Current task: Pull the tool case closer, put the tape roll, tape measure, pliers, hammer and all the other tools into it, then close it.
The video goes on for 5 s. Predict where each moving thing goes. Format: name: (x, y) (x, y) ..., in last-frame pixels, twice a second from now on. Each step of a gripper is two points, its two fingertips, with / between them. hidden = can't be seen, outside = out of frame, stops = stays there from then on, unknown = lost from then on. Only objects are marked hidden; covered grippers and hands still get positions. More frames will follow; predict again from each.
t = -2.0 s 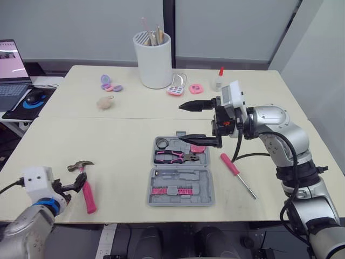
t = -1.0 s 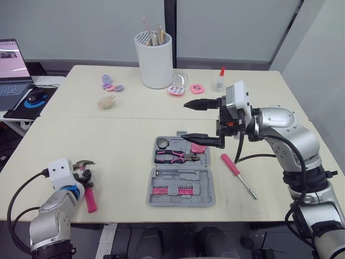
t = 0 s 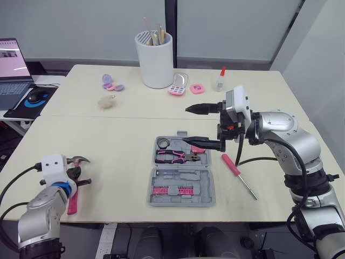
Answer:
pink-handled hammer: (75, 184) (95, 172) (111, 172) (131, 179) (162, 182) (177, 183) (181, 182) stops
left gripper: (74, 168)/(80, 168) (102, 157)/(106, 159) (126, 159)/(129, 163) (152, 170)/(154, 174) (181, 178)/(183, 182) (194, 180)/(196, 185) (197, 180)/(198, 184) (197, 178)/(198, 183) (195, 172)/(196, 180) (188, 162)/(189, 171) (180, 176)/(180, 180)
right gripper: (185, 110)/(182, 139) (189, 110)/(185, 139) (195, 116)/(193, 145) (210, 131)/(211, 160) (225, 148)/(227, 176) (230, 155)/(231, 185) (232, 157)/(232, 188) (233, 157)/(233, 187) (233, 156)/(232, 185) (231, 154)/(231, 182) (231, 153)/(231, 181)

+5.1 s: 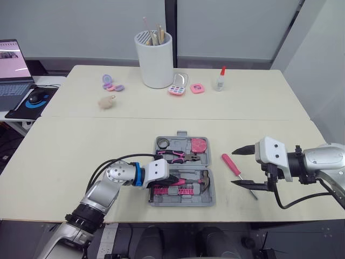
pink-handled screwdriver: (238, 174) (238, 174) (238, 174) (238, 174) (238, 174) (240, 175) (237, 174) (237, 174) (237, 174) (237, 174) (229, 166)
left gripper: (178, 179)/(178, 181) (179, 180)/(180, 182) (149, 153)/(151, 165) (102, 149)/(112, 164) (68, 144)/(83, 162) (97, 133)/(109, 155) (162, 135)/(163, 167) (167, 139)/(167, 171) (167, 139)/(167, 170) (168, 140)/(168, 172) (162, 147)/(162, 180)
right gripper: (231, 153)/(231, 181) (232, 153)/(231, 181) (244, 144)/(240, 168) (271, 142)/(265, 164) (292, 141)/(284, 161) (283, 145)/(273, 165) (254, 159)/(242, 176) (241, 165)/(227, 177) (239, 167)/(229, 174) (236, 170)/(231, 173) (227, 163)/(223, 168)

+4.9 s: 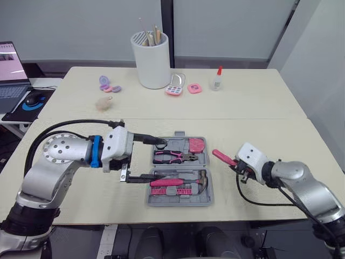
pink-handled screwdriver: (236, 165) (201, 172) (180, 188) (177, 197) stops
left gripper: (167, 142)/(167, 176) (144, 163)/(142, 196) (126, 186)/(117, 222) (125, 189)/(116, 226) (125, 190)/(116, 227) (125, 191)/(116, 228) (130, 189)/(121, 225) (137, 180)/(128, 214) (139, 182)/(130, 216) (139, 180)/(133, 214) (117, 156)/(121, 183)
right gripper: (234, 161)/(230, 166) (197, 168)/(195, 174) (176, 186)/(175, 191) (174, 194)/(173, 200) (172, 195)/(172, 201) (172, 194)/(172, 203) (167, 189)/(167, 197) (164, 184)/(164, 186) (169, 196)/(169, 199) (172, 194)/(172, 196) (212, 150)/(212, 162)

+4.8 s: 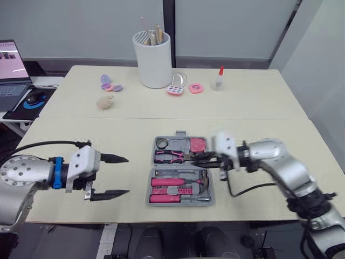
pink-handled hammer: (180, 182) (178, 182) (178, 182) (178, 182) (178, 182) (180, 182) (182, 184) (183, 191) (184, 197) stops
pink-handled screwdriver: (178, 199) (177, 199) (177, 199) (177, 199) (177, 199) (178, 199) (179, 202) (181, 210) (182, 216) stops
grey tool case: (181, 172) (179, 172) (179, 172) (179, 172) (179, 172) (181, 171) (183, 174) (184, 180) (184, 185) stops
pink and black pliers: (175, 157) (174, 157) (174, 157) (174, 157) (174, 157) (175, 157) (178, 159) (178, 164) (179, 169) stops
pink tape measure: (198, 145) (196, 145) (196, 145) (196, 145) (196, 145) (198, 145) (200, 147) (201, 152) stops
black tape roll: (162, 144) (160, 144) (160, 144) (160, 144) (160, 144) (162, 143) (165, 145) (165, 150) (165, 154) stops
left gripper: (129, 161)/(130, 191) (99, 149)/(107, 172) (113, 155)/(117, 168) (129, 162)/(131, 167) (142, 167)/(143, 169) (152, 166)/(152, 168) (158, 167)/(158, 168) (158, 173)/(158, 175) (158, 178)/(158, 180) (154, 177)/(154, 179) (149, 176)/(150, 178)
right gripper: (190, 158)/(191, 164) (245, 139)/(242, 160) (235, 149)/(233, 161) (224, 159)/(223, 163) (214, 164)/(214, 166) (208, 165)/(208, 166) (207, 168)/(207, 169) (209, 174)/(209, 175) (211, 177)/(211, 179) (217, 169)/(217, 171) (223, 160)/(223, 163)

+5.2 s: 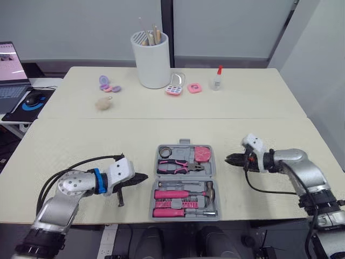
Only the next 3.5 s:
grey tool case: (185, 183) (185, 183) (185, 183) (184, 184) (182, 183) (182, 182) (182, 183) (184, 197)
black tape roll: (165, 152) (166, 152) (165, 152) (164, 152) (161, 152) (158, 150) (156, 154) hidden
left gripper: (148, 175)/(148, 178) (175, 197)/(176, 200) (182, 203)/(182, 205) (181, 203)/(181, 205) (179, 204)/(179, 206) (177, 202)/(177, 204) (165, 196)/(165, 199) (129, 182)/(130, 184)
right gripper: (226, 157)/(225, 160) (215, 149)/(214, 151) (211, 149)/(211, 151) (201, 147)/(204, 150) (196, 142)/(200, 148) (196, 137)/(200, 141) (198, 140)/(203, 145) (209, 179)/(209, 172)

